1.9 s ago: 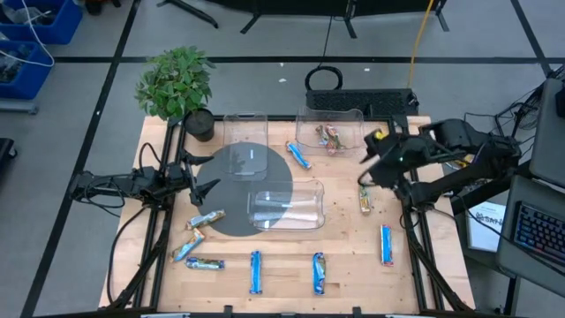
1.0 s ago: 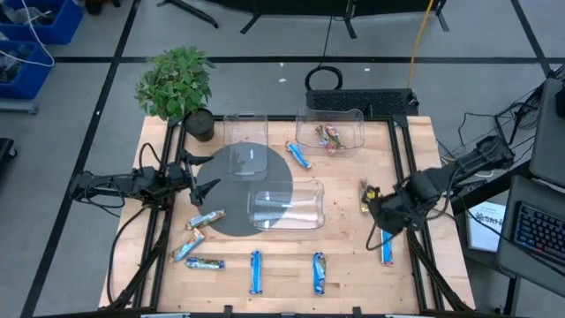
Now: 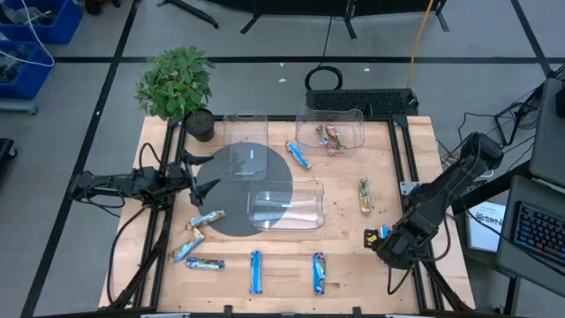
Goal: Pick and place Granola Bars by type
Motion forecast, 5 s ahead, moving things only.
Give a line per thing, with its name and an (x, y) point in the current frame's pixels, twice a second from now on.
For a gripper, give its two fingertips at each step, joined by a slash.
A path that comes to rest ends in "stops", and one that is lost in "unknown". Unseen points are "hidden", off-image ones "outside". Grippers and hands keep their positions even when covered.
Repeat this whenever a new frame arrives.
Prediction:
blue granola bar with pink end: (387, 245) (387, 245) (387, 245) (387, 245) (387, 245) hidden hidden (337, 243) (317, 184) (298, 125) (312, 72)
robot's right gripper: (395, 254)/(377, 251) (396, 249)/(378, 248) (394, 249)/(377, 247) (390, 249)/(378, 247) (383, 250)/(382, 250) (380, 256)/(380, 256) (361, 263)/(361, 263) (329, 246)/(329, 246) (306, 190)/(306, 190) (296, 120)/(296, 119) (312, 72)/(312, 72)

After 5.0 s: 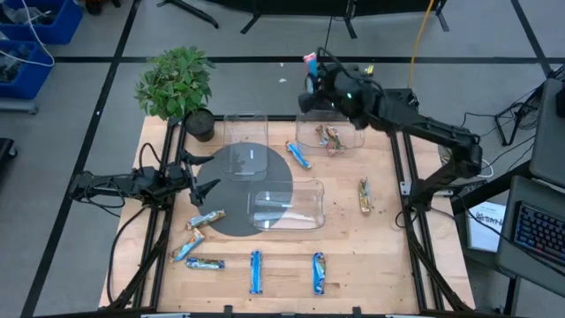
blue granola bar with pink end: (312, 72) (315, 93) (319, 113) (322, 131) (318, 135) (317, 137) stops
robot's right gripper: (312, 72)/(312, 72) (317, 82)/(317, 82) (319, 104)/(319, 104) (320, 117)/(321, 117) (320, 126)/(320, 125) (318, 131)/(318, 131) (317, 134)/(318, 134) (315, 137)/(320, 133) (312, 119)/(319, 114) (306, 83)/(312, 78) (313, 100)/(316, 90)

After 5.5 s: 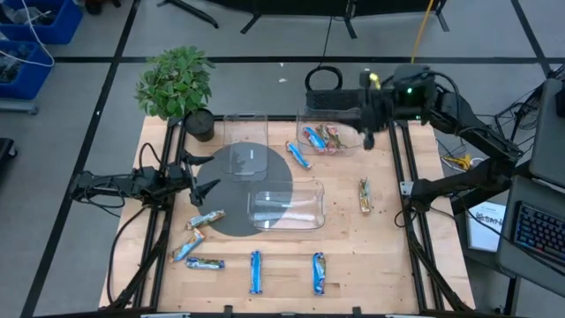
tan and green granola bar: (365, 195) (365, 195) (365, 195) (365, 195) (365, 195) (365, 195) hidden hidden hidden (340, 196) (325, 190)
robot's right gripper: (332, 118)/(331, 106) (353, 153)/(345, 142) (377, 187)/(362, 179) (375, 199)/(361, 193) (372, 201)/(359, 197) (368, 201)/(355, 197) (366, 203)/(358, 202) (361, 204)/(360, 204) (351, 204)/(351, 204) (341, 199)/(341, 199) (325, 191)/(325, 191)

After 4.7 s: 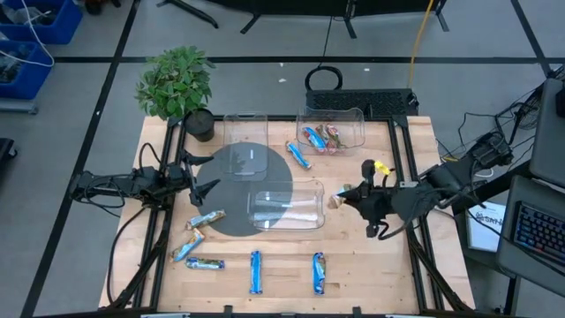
tan and green granola bar: (340, 196) (311, 181) (280, 141) (284, 116) (303, 108) (308, 103) (321, 114) (318, 119) (304, 132) (291, 152) (298, 171)
robot's right gripper: (336, 195)/(336, 195) (311, 182)/(312, 182) (276, 133)/(276, 133) (291, 113)/(291, 113) (305, 112)/(305, 112) (312, 100)/(312, 100) (326, 111)/(326, 111) (323, 116)/(323, 116) (305, 127)/(305, 127) (291, 143)/(291, 143) (298, 165)/(298, 165)

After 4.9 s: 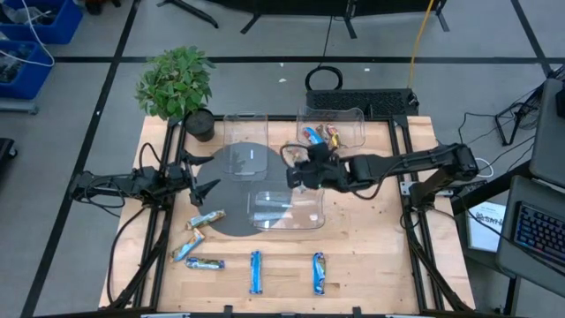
tan and green granola bar: (297, 165) (303, 195) hidden hidden hidden hidden (302, 211) stops
robot's right gripper: (297, 161)/(297, 161) (300, 192)/(300, 192) (301, 193)/(301, 193) (304, 197)/(304, 197) (303, 197)/(306, 197) (291, 192)/(297, 191) (279, 176)/(289, 170) (278, 159)/(288, 148) (284, 153)/(292, 141) (278, 161)/(284, 151) (281, 154)/(288, 145)

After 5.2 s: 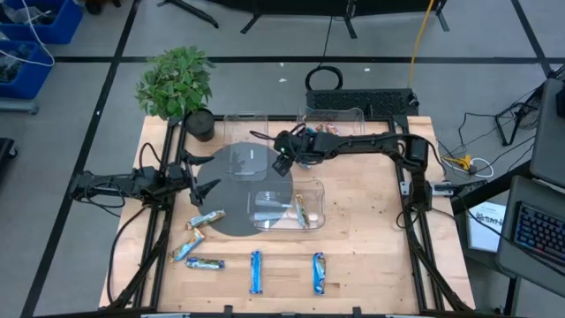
blue granola bar: (298, 155) hidden hidden hidden hidden hidden hidden (297, 152) (298, 144) (299, 131) (299, 118)
robot's right gripper: (282, 154)/(290, 145) (287, 161)/(296, 152) (292, 162)/(301, 154) (294, 160)/(303, 154) (294, 158)/(302, 153) (297, 161)/(304, 156) (301, 161)/(301, 160) (299, 154)/(299, 154) (307, 150)/(307, 150) (309, 141)/(309, 141) (318, 126)/(318, 126)

